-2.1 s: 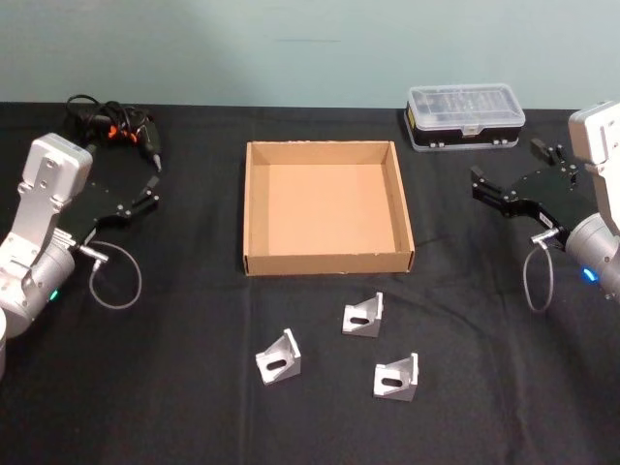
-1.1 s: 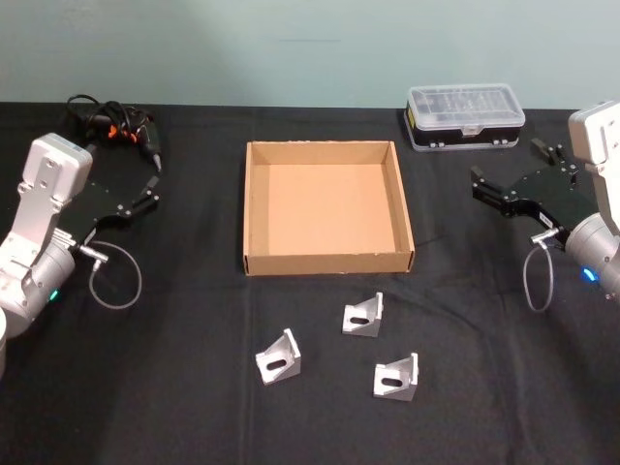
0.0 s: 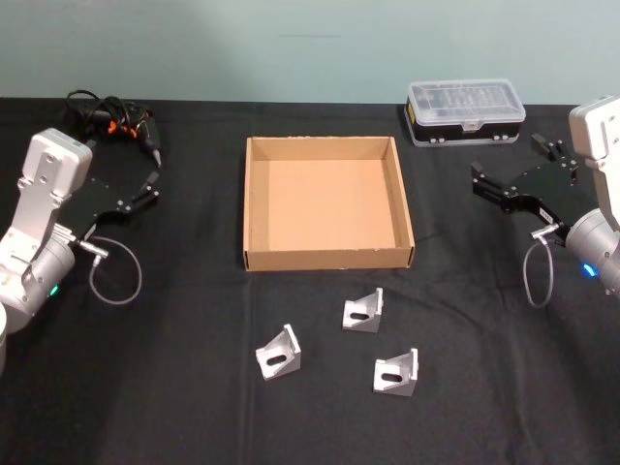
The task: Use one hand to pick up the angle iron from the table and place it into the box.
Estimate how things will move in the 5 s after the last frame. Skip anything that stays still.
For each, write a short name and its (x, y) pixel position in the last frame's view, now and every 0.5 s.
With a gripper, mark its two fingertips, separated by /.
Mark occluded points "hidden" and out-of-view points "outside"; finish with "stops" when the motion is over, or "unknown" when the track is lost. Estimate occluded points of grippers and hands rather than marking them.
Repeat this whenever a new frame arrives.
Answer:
robot's right gripper: (476, 172)/(532, 144) (471, 165)/(527, 137) (468, 152)/(523, 117) (438, 215)/(479, 167) (407, 328)/(432, 272) (417, 386)/(433, 323) (425, 396)/(440, 333) (413, 407)/(425, 343) (407, 407)/(417, 342) (405, 413)/(414, 349) (399, 406)/(406, 359)

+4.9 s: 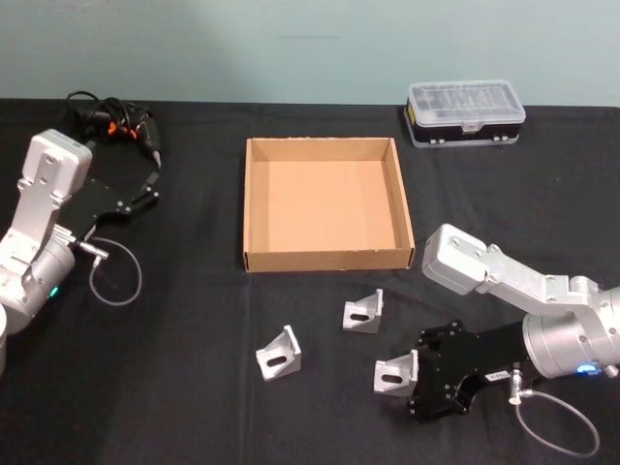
silver angle bracket: (396, 377) (388, 374) (381, 347) (376, 230) (371, 200) (368, 192) (366, 217) stops
robot's right gripper: (400, 410)/(407, 357) (395, 392)/(400, 361) (382, 373)/(388, 342) (377, 243)/(389, 214) (368, 187)/(384, 163) (364, 198)/(379, 177) (360, 209)/(377, 185) (358, 210)/(389, 168) (364, 181)/(400, 136) (395, 202)/(430, 147) (402, 281)/(431, 223)

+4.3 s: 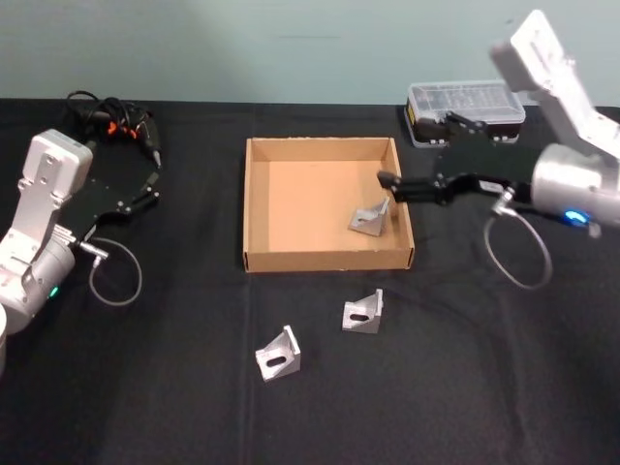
silver angle bracket: (363, 316) (363, 316) (363, 316) (363, 316) (363, 316) (363, 316) (363, 316) (361, 313) (353, 270) (337, 208) (315, 173)
robot's right gripper: (383, 181)/(420, 130) (403, 253)/(435, 195) (402, 321)/(427, 263) (397, 345)/(418, 288) (376, 335)/(395, 279) (362, 336)/(379, 281) (359, 340)/(373, 294) (362, 329)/(370, 302) (353, 299)/(362, 272) (344, 208)/(356, 181) (312, 186)/(326, 163)

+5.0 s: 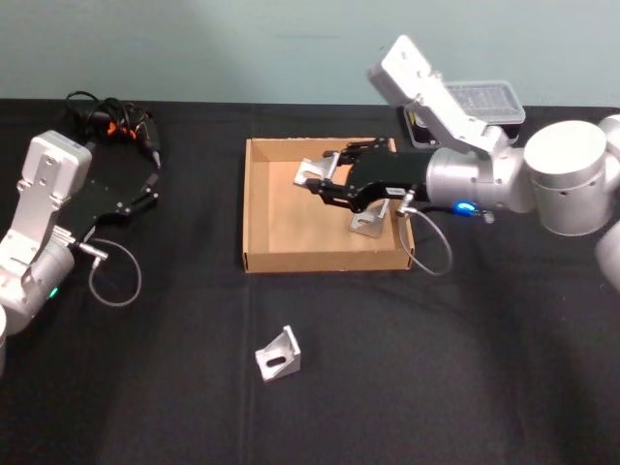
silver angle bracket: (316, 171) (303, 188) (294, 205) (297, 220) stops
robot's right gripper: (314, 186)/(328, 163) (286, 201)/(299, 178) (291, 213)/(304, 191) (288, 227)/(310, 189) (290, 213)/(319, 168) (317, 173)/(347, 120) (337, 233)/(360, 173) (338, 326)/(348, 258) (326, 357)/(329, 290) (296, 370)/(296, 303) (285, 390)/(280, 324)

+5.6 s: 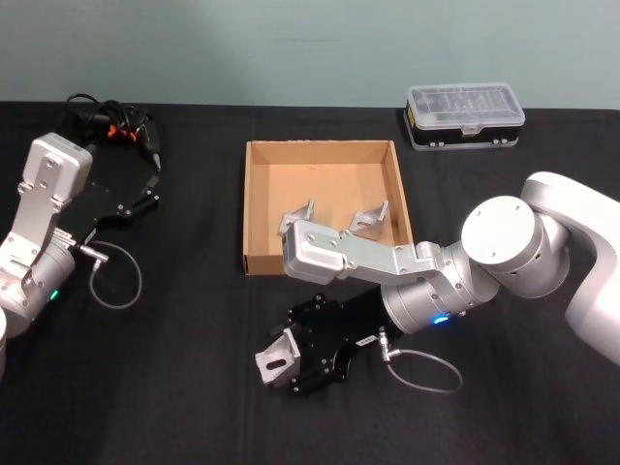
silver angle bracket: (279, 357) (276, 356) (269, 296) (314, 191) (378, 137) (381, 151) (355, 181) (343, 198) stops
robot's right gripper: (282, 385)/(278, 334) (279, 367)/(277, 336) (267, 314)/(268, 280) (319, 177)/(330, 146) (381, 145)/(399, 123) (374, 161)/(391, 141) (346, 186)/(361, 166) (339, 194)/(362, 162) (339, 190)/(372, 148) (410, 139)/(461, 106) (501, 170)/(561, 151)

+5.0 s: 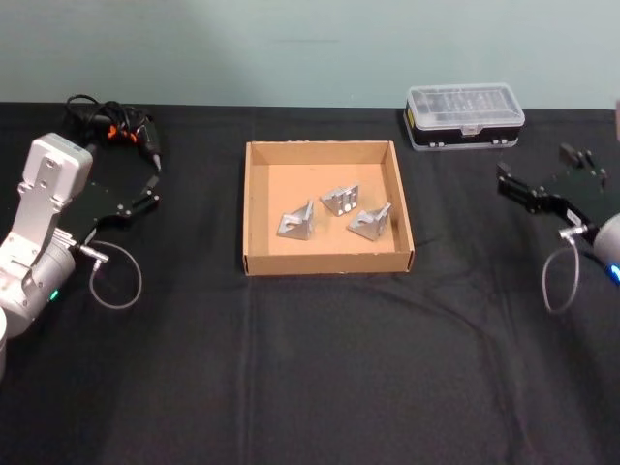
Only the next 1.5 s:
robot's right gripper: (501, 170)/(561, 151) (502, 184)/(561, 167) stops

